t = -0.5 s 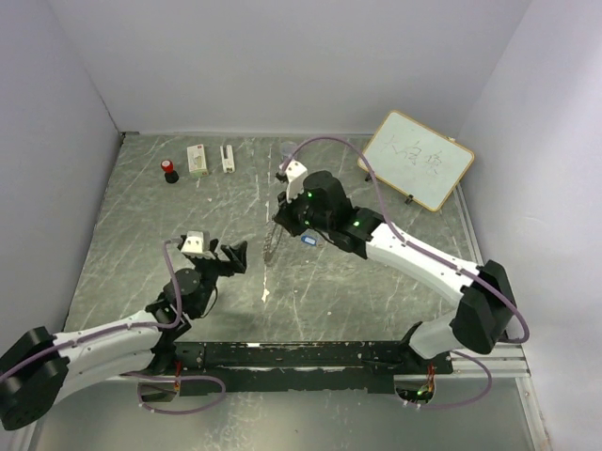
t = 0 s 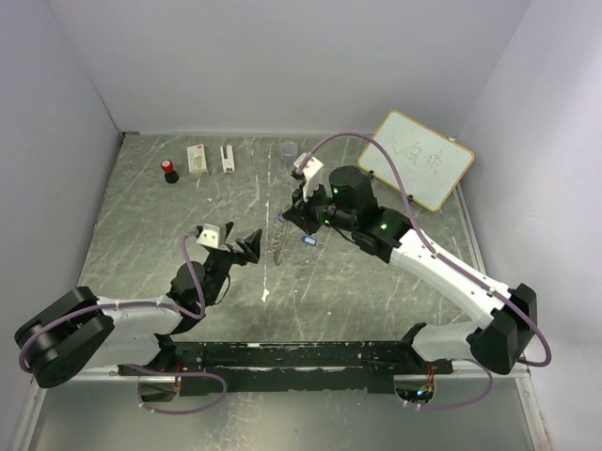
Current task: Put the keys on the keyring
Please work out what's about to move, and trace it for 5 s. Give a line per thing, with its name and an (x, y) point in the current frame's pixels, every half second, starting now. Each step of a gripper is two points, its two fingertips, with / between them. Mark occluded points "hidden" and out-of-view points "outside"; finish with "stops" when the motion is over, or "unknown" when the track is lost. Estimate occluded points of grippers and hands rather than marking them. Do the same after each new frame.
large metal keyring: (279, 241) (281, 240) (282, 240) (283, 240) (284, 239) (285, 239) (287, 239) (288, 238) stops
robot's left gripper: (233, 221)/(260, 227) (243, 215)/(269, 224) (250, 218)/(277, 227) (252, 218)/(279, 228) (241, 229)/(267, 244) (254, 219)/(276, 242) (268, 225)/(288, 253) (276, 228)/(293, 256) (282, 223)/(299, 249) (289, 229)/(301, 249) (294, 230)/(301, 243)
robot's right gripper: (283, 214)/(284, 213) (287, 222)/(287, 221) (286, 230)/(286, 229) (285, 232)/(286, 231) (288, 230)/(288, 228) (291, 232)/(292, 231) (293, 233)/(294, 232) (298, 231)/(299, 230) (301, 237)/(301, 235) stops

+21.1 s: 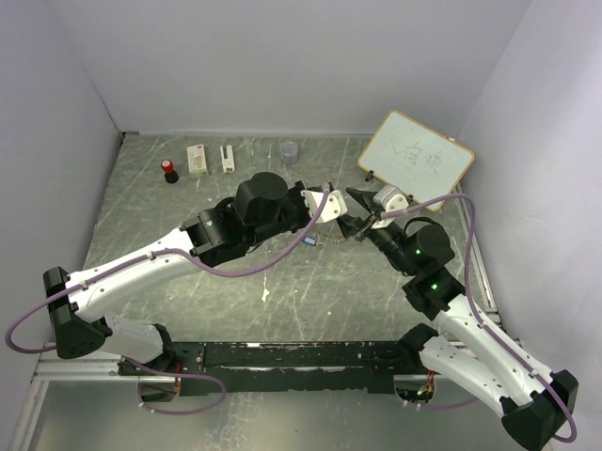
large metal keyring: (330, 228) (332, 230) (333, 232) (332, 229) (330, 226) (321, 221) (315, 220) (314, 222) (313, 224) (311, 226) (310, 229)
robot's left gripper: (319, 195)/(319, 195) (322, 198)/(322, 198) (324, 201)/(324, 201) (324, 203)/(324, 203) (323, 204)/(323, 204) (318, 200)/(318, 200) (300, 186)/(300, 186) (303, 200)/(303, 200) (302, 208)/(302, 208) stops
robot's right gripper: (329, 202)/(345, 188) (326, 204)/(341, 189) (327, 203)/(340, 191) (329, 201)/(335, 195) (333, 198)/(335, 197) (335, 202)/(348, 191) (342, 198)/(356, 188) (336, 204)/(348, 194) (328, 213)/(342, 200) (319, 219)/(331, 205) (313, 217)/(322, 204)

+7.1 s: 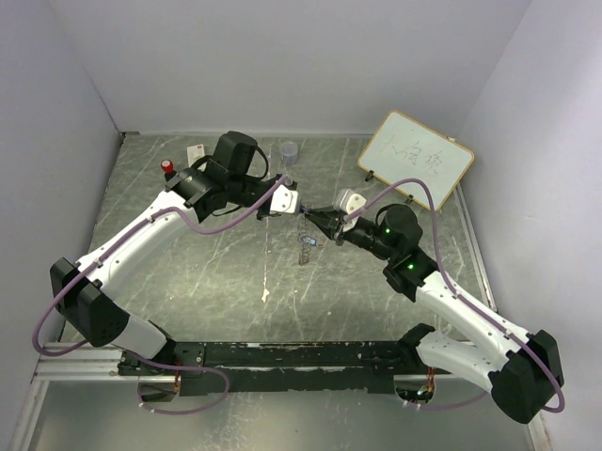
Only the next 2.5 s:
large metal keyring: (304, 238) (302, 235) (302, 233) (304, 230) stops
robot's left gripper: (303, 210)/(303, 210) (303, 208)/(303, 208) (300, 200)/(300, 200) (301, 198)/(301, 198) (301, 200)/(301, 200) (305, 204)/(305, 204)
robot's right gripper: (305, 214)/(307, 210) (305, 212)/(306, 211) (312, 207)/(312, 206) (314, 203)/(315, 202) (316, 198)/(317, 197) (317, 196)/(318, 195)

